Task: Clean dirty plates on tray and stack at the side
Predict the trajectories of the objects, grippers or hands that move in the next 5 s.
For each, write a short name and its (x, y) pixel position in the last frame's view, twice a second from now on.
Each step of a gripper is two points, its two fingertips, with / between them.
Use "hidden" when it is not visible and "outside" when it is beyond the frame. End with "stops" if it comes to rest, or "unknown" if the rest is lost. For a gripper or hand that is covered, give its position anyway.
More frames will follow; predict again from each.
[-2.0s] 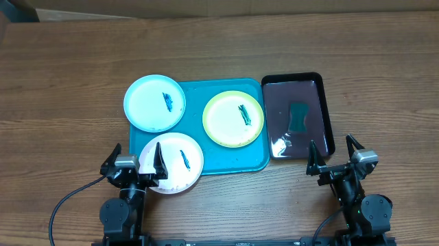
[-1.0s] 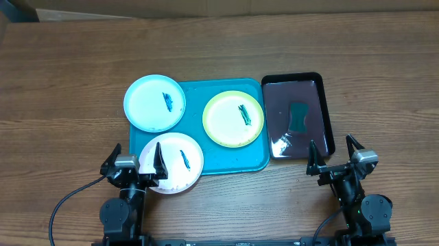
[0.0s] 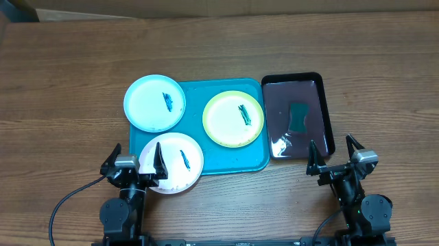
robot's right gripper: (312, 142)/(347, 137) (312, 142)/(347, 137) (312, 142)/(347, 137) (312, 142)/(347, 137) (312, 142)/(347, 137) (312, 142)/(347, 137) (312, 142)/(347, 137) (313, 142)/(348, 137) (315, 141)/(350, 136) (312, 143)/(344, 140) (326, 130)/(366, 128)

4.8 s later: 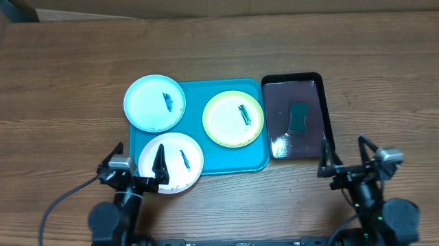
robot's left gripper: (123, 143)/(160, 145) (139, 122)/(173, 119) (183, 113)/(191, 111) (193, 113)/(205, 112) stops
robot's right gripper: (325, 140)/(361, 136) (311, 116)/(348, 115) (297, 109)/(324, 111) (299, 110)/(324, 114) (294, 117)/(316, 121) (294, 130)/(300, 131) (286, 119)/(308, 122) (295, 127)/(305, 128) (289, 121)/(310, 123) (289, 114)/(311, 116) (299, 112)/(301, 112)

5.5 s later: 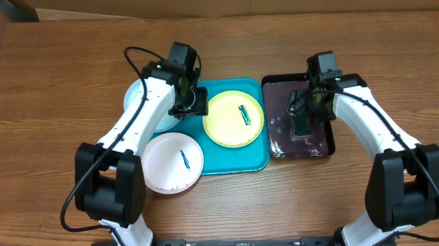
green sponge: (301, 121) (302, 121) (302, 122) (302, 122) (302, 122) (302, 122) (301, 122) (300, 122) (299, 122) (299, 115) (301, 106)
robot's left gripper: (194, 112)/(208, 111) (197, 118)/(204, 117) (197, 120)/(204, 118) (199, 121)/(205, 120) (201, 122)/(206, 121) stops
robot's right gripper: (293, 111)/(318, 113) (294, 116)/(319, 118) (293, 116)/(318, 119) (293, 116)/(318, 119) (293, 116)/(318, 119) (293, 117)/(318, 119) (291, 118)/(314, 121) (290, 122)/(310, 124) (293, 124)/(306, 125) (297, 125)/(298, 125) (298, 107)/(298, 107)

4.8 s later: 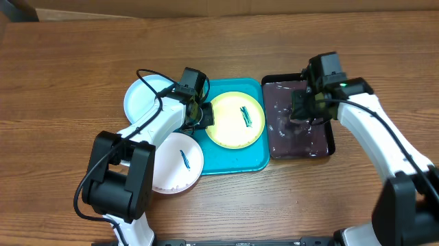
green sponge: (300, 106) (301, 107) (303, 108) (303, 113) (299, 113) (283, 99) (263, 85) (254, 90) (249, 101) (244, 113) (244, 115)
robot's right gripper: (298, 108)/(299, 108) (299, 107)/(299, 107) (306, 117)/(306, 117) (300, 117)/(300, 117) (299, 110)/(300, 110) (294, 123)/(294, 123) (270, 82)/(270, 82) (241, 103)/(241, 103) (245, 107)/(245, 107) (247, 110)/(247, 110) (244, 112)/(244, 112)

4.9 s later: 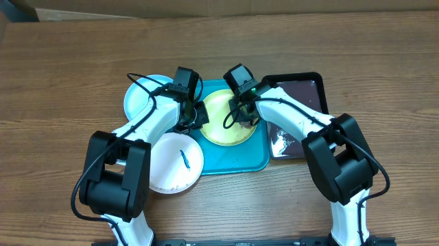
green sponge: (246, 115) (237, 114) (229, 109) (229, 106) (222, 110) (218, 115) (219, 118) (236, 100) (276, 103) (292, 110) (301, 116)
robot's right gripper: (245, 112)/(245, 112) (234, 118)/(235, 118) (229, 111)/(229, 111) (227, 104)/(227, 104) (222, 115)/(222, 115) (219, 117)/(219, 117) (220, 120)/(220, 120) (240, 101)/(240, 101) (272, 103)/(272, 103) (305, 109)/(305, 109) (306, 114)/(306, 114)

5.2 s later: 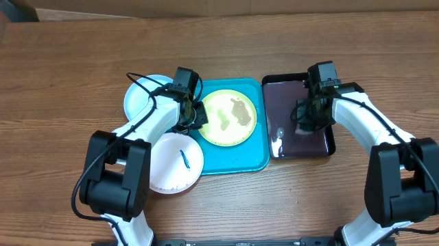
yellow plate: (227, 118) (227, 116) (227, 113) (237, 83) (266, 70) (288, 62) (290, 58) (287, 57) (262, 70) (213, 72) (173, 69)
robot's left gripper: (195, 125)/(198, 124) (195, 125)/(198, 124) (197, 115)/(197, 115) (198, 77)/(198, 77) (238, 67)/(238, 67) (273, 54)/(273, 54) (274, 46)/(274, 46) (271, 54)/(271, 54) (239, 73)/(239, 73) (184, 78)/(184, 78) (111, 89)/(111, 89)
robot's right gripper: (301, 118)/(310, 118) (309, 89)/(332, 93) (327, 87)/(359, 97) stops

